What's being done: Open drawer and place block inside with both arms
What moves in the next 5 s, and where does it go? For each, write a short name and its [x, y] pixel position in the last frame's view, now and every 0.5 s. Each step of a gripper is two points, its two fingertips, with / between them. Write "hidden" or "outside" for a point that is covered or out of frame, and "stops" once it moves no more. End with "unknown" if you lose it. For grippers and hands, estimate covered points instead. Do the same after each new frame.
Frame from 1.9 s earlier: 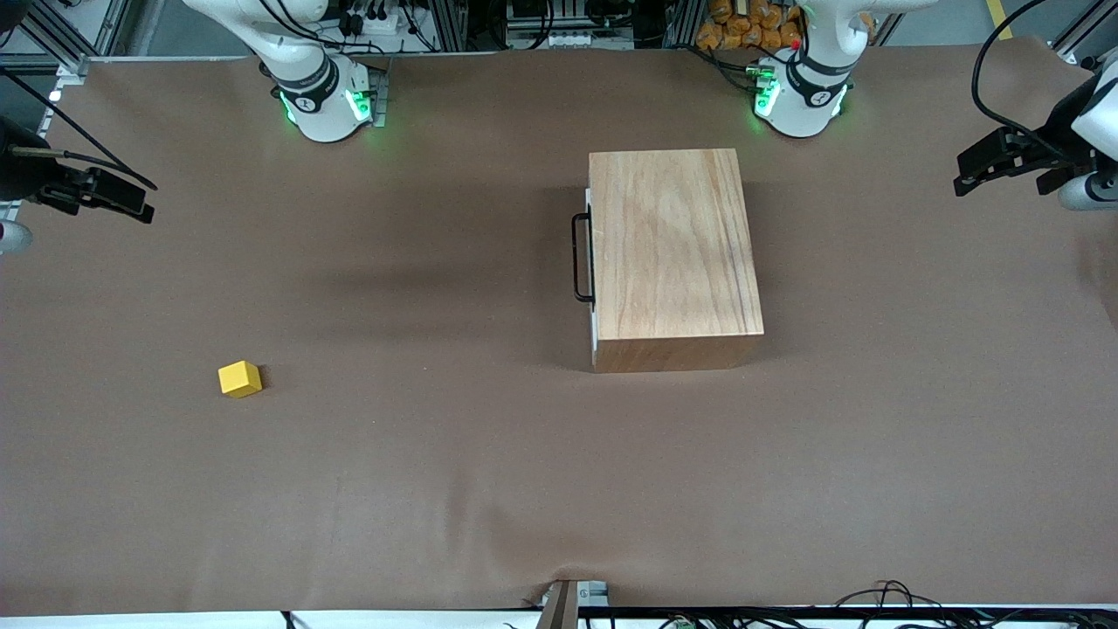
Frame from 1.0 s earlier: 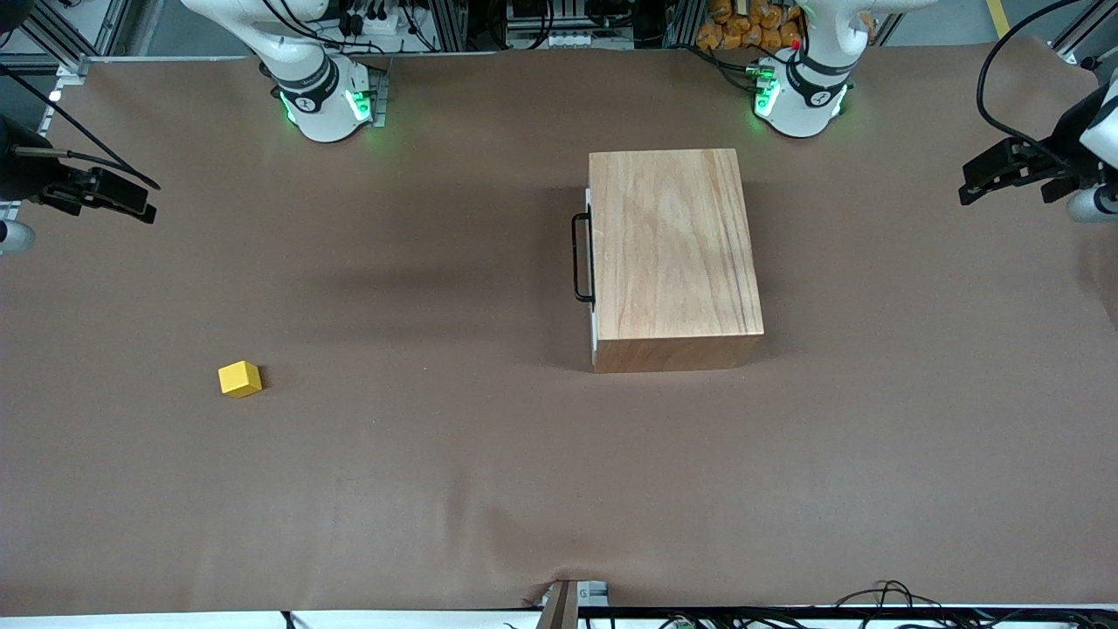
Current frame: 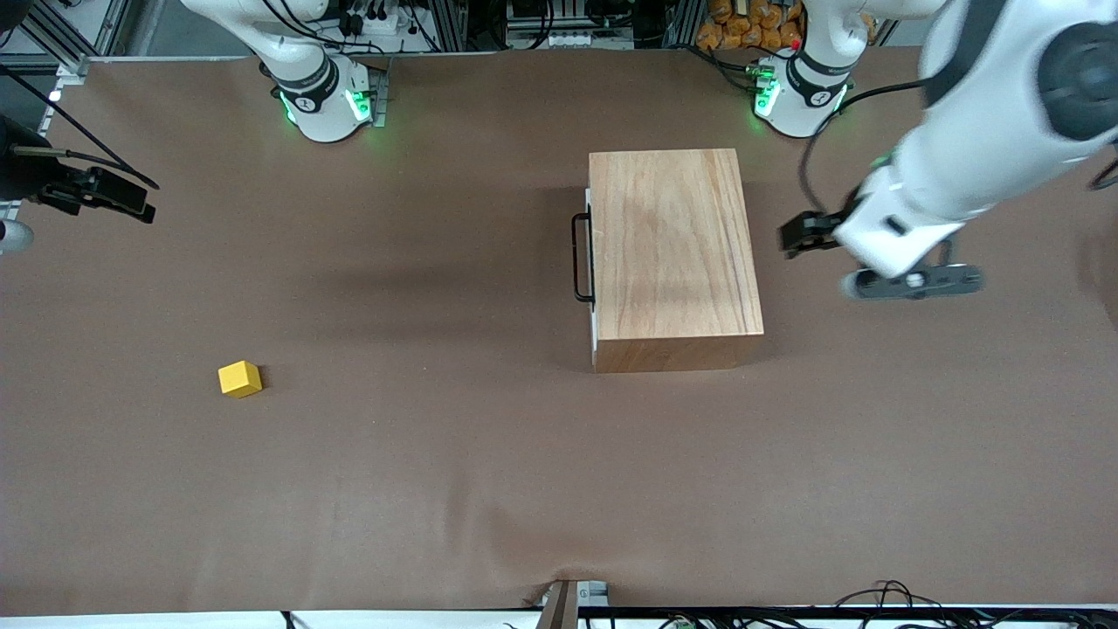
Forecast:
wooden drawer with black handle: [662, 257] [662, 257] [662, 257] [662, 257] [662, 257] [662, 257] [661, 257] [658, 257] [647, 257] [637, 257] [628, 257]
robot's left gripper: [788, 252]/[857, 249] [594, 269]/[656, 262] [511, 260]/[565, 250] [513, 265]/[562, 256] [526, 262]/[571, 253] [533, 259]/[577, 249] [532, 259]/[576, 250] [525, 262]/[569, 253] [509, 265]/[556, 258] [496, 272]/[544, 264] [486, 273]/[534, 266]

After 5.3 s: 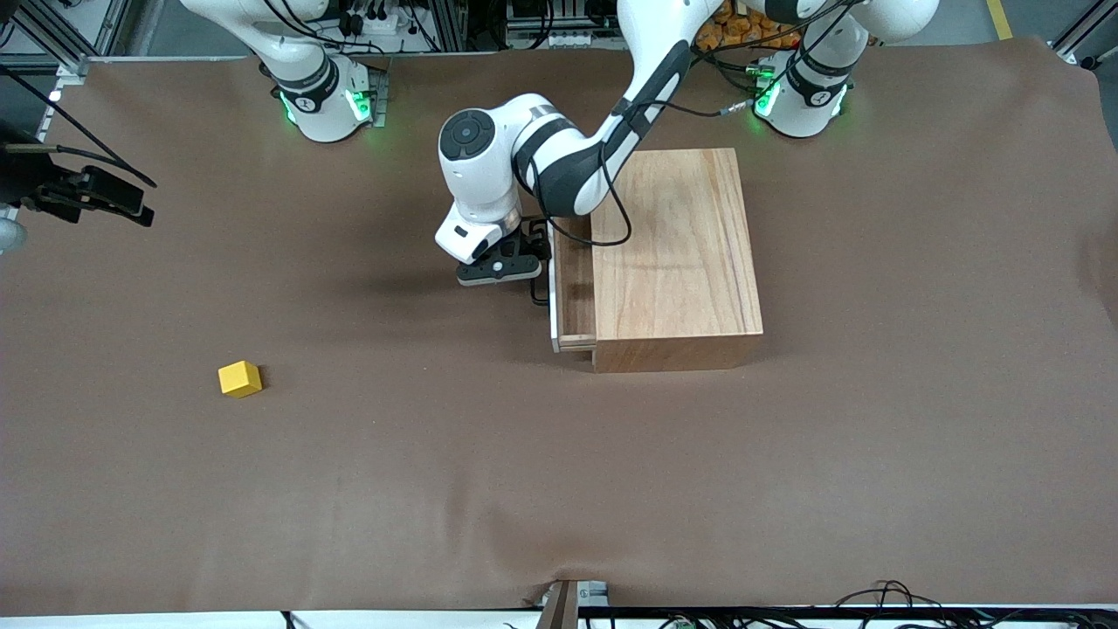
yellow block: [239, 379] [239, 379] [239, 379] [239, 379] [239, 379] [239, 379] [239, 379] [239, 379] [239, 379] [215, 371] [166, 355]
wooden drawer with black handle: [624, 257] [614, 257] [599, 257] [592, 257] stops
robot's left gripper: [483, 273]/[531, 266] [473, 273]/[522, 268] [458, 273]/[507, 269] [449, 268]/[499, 263] [441, 260]/[494, 254] [571, 254]/[637, 238] [803, 275]/[880, 267] [917, 250]/[993, 256] [936, 224]/[1010, 229] [957, 221]/[1038, 223] [961, 223]/[1042, 222]
robot's right gripper: [81, 216]/[148, 219] [59, 213]/[127, 218] [51, 209]/[119, 215] [53, 208]/[120, 214] [64, 241]/[127, 249] [112, 335]/[171, 335] [180, 391]/[231, 383] [208, 394]/[255, 384] [204, 389]/[250, 379] [222, 384]/[259, 374] [213, 395]/[241, 386]

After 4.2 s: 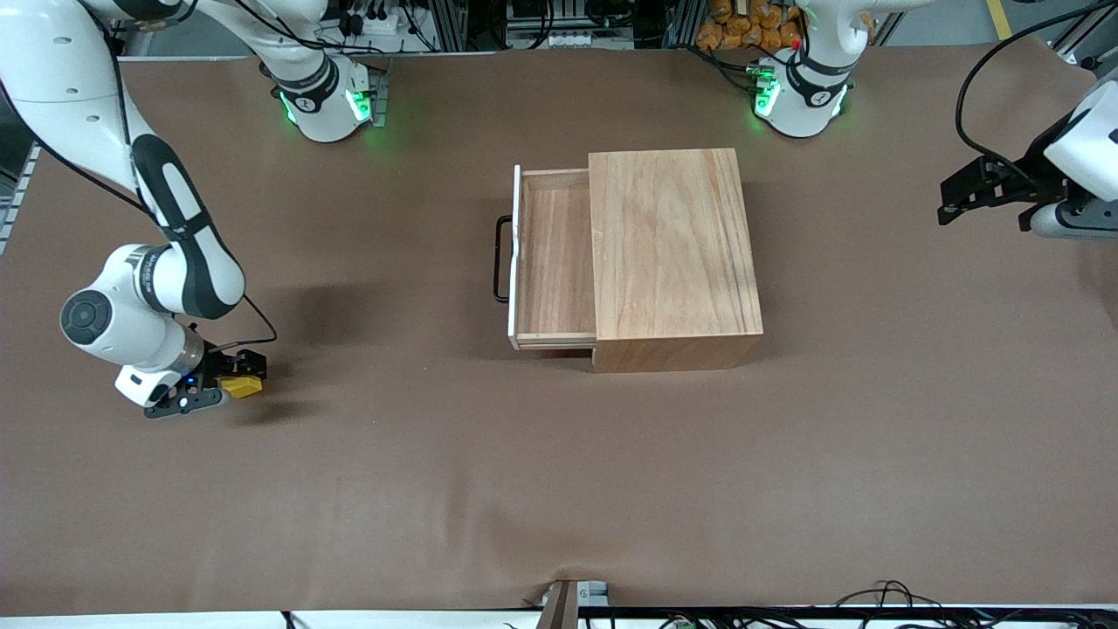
yellow block: [239, 379] [191, 363] [142, 347] [96, 332] hidden hidden hidden hidden hidden hidden [543, 292]
robot's left gripper: [945, 219]/[1020, 224] [964, 222]/[1045, 224] [954, 223]/[1033, 222] [947, 225]/[1024, 225] [955, 229]/[1031, 227] [965, 231]/[1040, 228] [961, 238]/[1036, 235] stops
robot's right gripper: [215, 385]/[260, 374] [228, 384]/[255, 376] [170, 396]/[201, 386] [83, 332]/[122, 319] [156, 305]/[195, 294] [376, 253]/[413, 246] [493, 242]/[526, 242] [543, 255]/[573, 257] [538, 261]/[568, 262] [537, 294]/[567, 294] [527, 293]/[556, 294]

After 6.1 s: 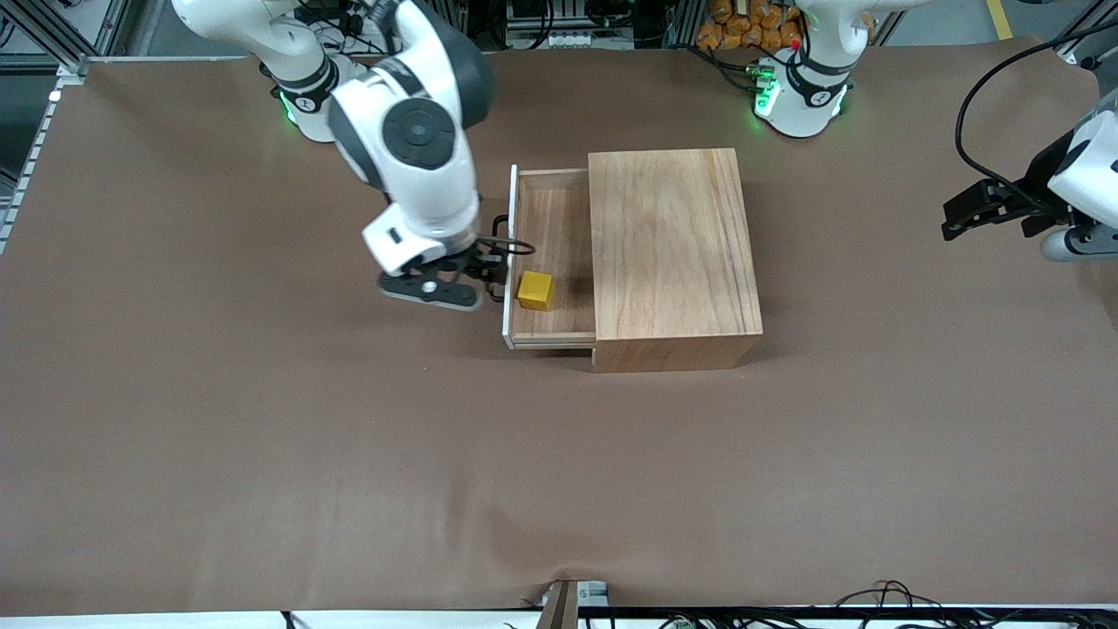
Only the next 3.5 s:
robot's right gripper: [430, 275]/[486, 285] [297, 281]/[358, 292] [181, 288]/[249, 288] [129, 231]/[203, 224] [78, 221]/[151, 212] [60, 209]/[133, 207] [69, 232]/[138, 232] unknown

